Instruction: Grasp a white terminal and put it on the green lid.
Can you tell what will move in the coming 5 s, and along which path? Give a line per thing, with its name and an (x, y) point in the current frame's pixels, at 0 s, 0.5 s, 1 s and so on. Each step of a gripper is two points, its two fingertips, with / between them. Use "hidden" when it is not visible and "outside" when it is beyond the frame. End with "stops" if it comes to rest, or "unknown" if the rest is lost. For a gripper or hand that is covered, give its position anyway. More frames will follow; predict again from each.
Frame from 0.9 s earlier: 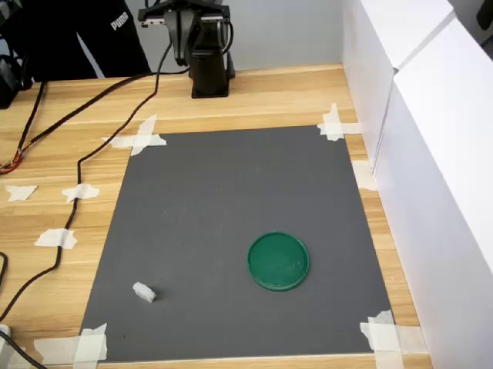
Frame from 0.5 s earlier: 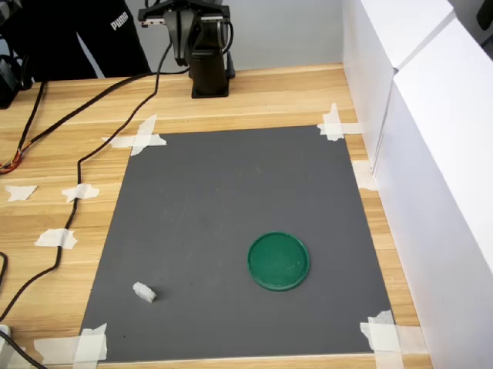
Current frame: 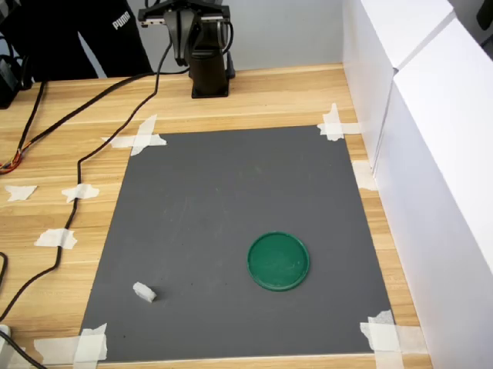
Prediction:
gripper: (182, 64)/(182, 64) (183, 74)/(183, 74) (174, 84)/(174, 84) (184, 107)/(181, 108) (181, 112)/(123, 126) (187, 141)/(127, 161) (146, 193)/(74, 213) (137, 227)/(65, 247) (168, 230)/(107, 253) (157, 253)/(99, 274) (166, 272)/(113, 294)

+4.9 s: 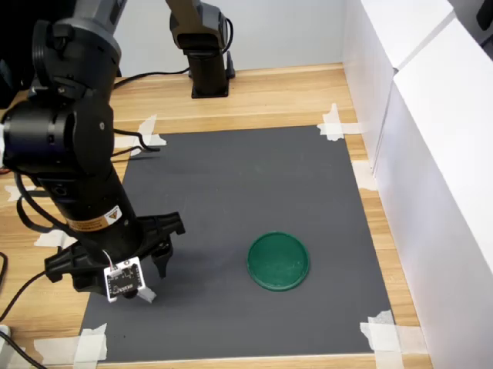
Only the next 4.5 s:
white terminal: (144, 292) (144, 292) hidden hidden (206, 243) (270, 236) (276, 240) (256, 253) stops
gripper: (164, 270)/(110, 292) (170, 280)/(119, 301) (167, 285)/(135, 298) (152, 276)/(143, 279) (184, 239)/(174, 243) (276, 228)/(269, 234) (269, 230)/(263, 237) (282, 225)/(253, 251) (208, 158)/(178, 166) (81, 71)/(81, 71)

